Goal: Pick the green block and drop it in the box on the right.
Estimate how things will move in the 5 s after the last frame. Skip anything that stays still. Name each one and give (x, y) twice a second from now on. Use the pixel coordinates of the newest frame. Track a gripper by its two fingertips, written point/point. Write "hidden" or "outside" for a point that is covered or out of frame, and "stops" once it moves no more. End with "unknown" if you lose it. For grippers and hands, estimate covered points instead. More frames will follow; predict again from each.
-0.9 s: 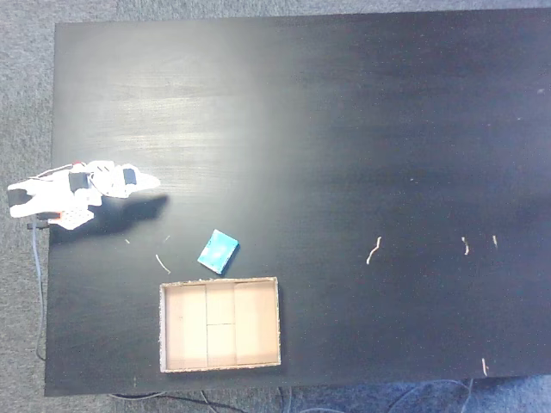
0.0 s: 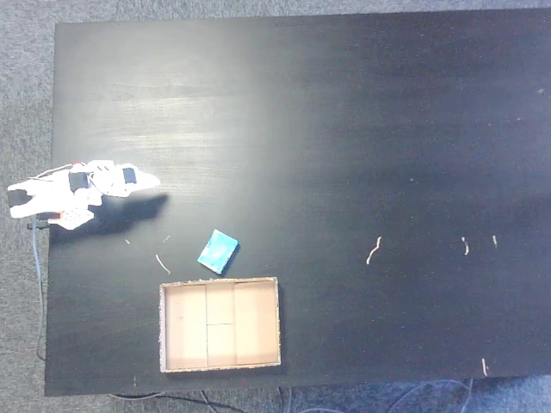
small blue-green block: (218, 251) (218, 251) (218, 251) (218, 251) (215, 250) (202, 255) (204, 309) (215, 321) stops
gripper: (160, 175)/(160, 175) (163, 186)/(163, 186) (193, 233)/(176, 259) (196, 237)/(175, 267) (203, 243)/(193, 259) (194, 245)/(186, 256) (211, 310)/(201, 319) (203, 292)/(177, 314) (163, 173)/(163, 173) (159, 173)/(159, 173) (160, 177)/(160, 177)

